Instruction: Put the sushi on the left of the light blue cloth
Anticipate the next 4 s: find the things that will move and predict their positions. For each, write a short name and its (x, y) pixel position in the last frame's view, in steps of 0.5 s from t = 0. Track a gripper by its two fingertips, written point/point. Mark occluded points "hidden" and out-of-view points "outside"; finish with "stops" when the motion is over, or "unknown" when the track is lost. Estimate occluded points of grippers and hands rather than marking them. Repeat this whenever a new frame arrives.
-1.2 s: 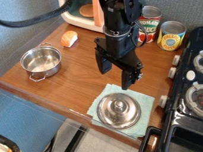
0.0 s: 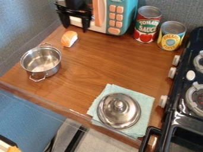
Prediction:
salmon sushi: (69, 39) (69, 39) (68, 39) (71, 30) (77, 16) (78, 48) (78, 80) (79, 89) (80, 91)
black robot gripper: (66, 28)/(85, 32) (61, 31)/(79, 34) (61, 38)/(77, 42) (65, 31)/(80, 35) (71, 17)/(86, 21) (72, 48)/(86, 54) (72, 80)/(87, 87) (73, 88)/(87, 96) (72, 86)/(91, 96)

